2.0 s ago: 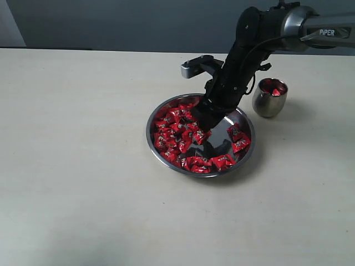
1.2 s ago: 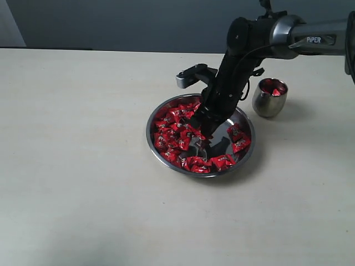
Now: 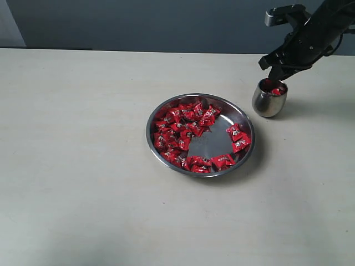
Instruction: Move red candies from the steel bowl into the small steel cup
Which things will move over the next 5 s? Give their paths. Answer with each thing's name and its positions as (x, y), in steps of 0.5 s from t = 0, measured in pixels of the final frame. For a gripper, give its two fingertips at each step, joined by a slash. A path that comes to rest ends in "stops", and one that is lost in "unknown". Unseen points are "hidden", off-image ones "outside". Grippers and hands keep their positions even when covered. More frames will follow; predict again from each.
red wrapped candy: (195, 129) (195, 129) (195, 129) (196, 130) (195, 131) (244, 85) (268, 69) (269, 78) (271, 86) (272, 89) (272, 89)
red wrapped candy: (206, 121) (206, 121) (206, 121) (206, 121) hidden (206, 121) (206, 121) (205, 121) (205, 121) (206, 115) (208, 104)
robot's right gripper: (269, 78)/(277, 76) (220, 78)/(231, 76) (187, 123)/(196, 118) (188, 132)/(197, 126) (193, 130)/(194, 130) (230, 73)/(230, 73) (273, 70)/(276, 70) (252, 72)/(264, 71) (201, 108)/(211, 103) (201, 127)/(210, 120) (207, 118)/(207, 118)

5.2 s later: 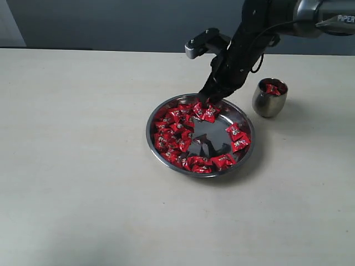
red wrapped candy: (209, 100) (253, 70) (269, 76) (267, 87) stops
robot's right gripper: (210, 102)/(210, 102) (263, 67)/(264, 67) (272, 69)/(278, 67) (249, 69)/(261, 67) (182, 113)/(192, 108) (180, 141)/(190, 136) (185, 140)/(185, 140) (176, 143)/(187, 137) (183, 138)/(183, 138) (172, 144)/(185, 137) (178, 146)/(178, 146)

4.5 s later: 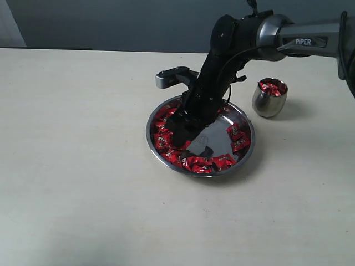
robot's right gripper: (172, 145)/(185, 138) (178, 146)/(179, 146) (182, 135)/(182, 135) (180, 123)/(183, 121) (170, 145)/(182, 138) (175, 144)/(178, 143) (187, 142)/(187, 142) (186, 127)/(190, 125) (182, 148)/(191, 143) (189, 145)/(189, 145) (185, 148)/(193, 142)

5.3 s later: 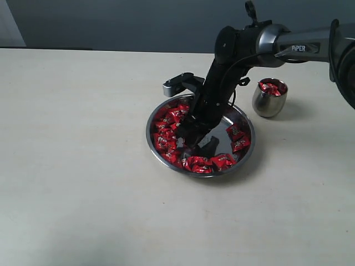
red wrapped candy: (189, 144) (196, 124) (214, 91) (243, 80) (269, 73) (273, 82) (276, 88) stops
red wrapped candy: hidden hidden (193, 139) (193, 139) (193, 139) (193, 139) (193, 139) (193, 139) (193, 139) (203, 126) (223, 99)
robot's right gripper: (185, 147)/(191, 142) (193, 133)/(193, 133) (215, 90)/(216, 90) (248, 67)/(248, 67) (271, 76)/(271, 76) (277, 83)/(277, 83) (273, 86)/(281, 84) (253, 65)/(261, 64) (188, 134)/(197, 128) (187, 145)/(197, 137) (198, 125)/(198, 125)

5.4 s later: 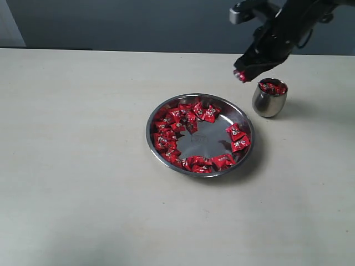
red wrapped candy: (241, 75) (251, 78) (261, 80) (269, 82) (272, 84) stops
red wrapped candy: (191, 121) (191, 121) (191, 121) (191, 121) (191, 121) (191, 121) (191, 121) hidden (191, 125) (210, 113) (241, 93)
robot's right gripper: (244, 76)/(244, 76) (276, 65)/(276, 65) (273, 79)/(273, 79) (274, 82)/(274, 82) (271, 71)/(283, 68) (209, 92)/(219, 89) (186, 121)/(196, 115) (187, 127)/(196, 121) (191, 126)/(191, 126) (196, 105)/(197, 105) (264, 70)/(264, 70)

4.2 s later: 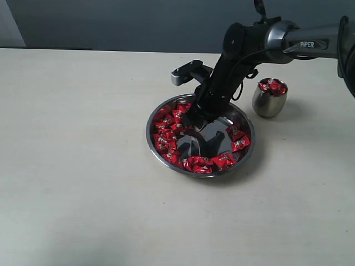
red wrapped candy: (191, 125) (222, 105) (254, 85) (271, 76) (268, 81) stops
robot's right gripper: (194, 129)/(194, 129) (210, 86)/(210, 86) (278, 68)/(279, 68) (274, 86)/(274, 86) (267, 89)/(278, 86) (274, 73)/(287, 70) (296, 5)/(296, 5) outside outside outside outside

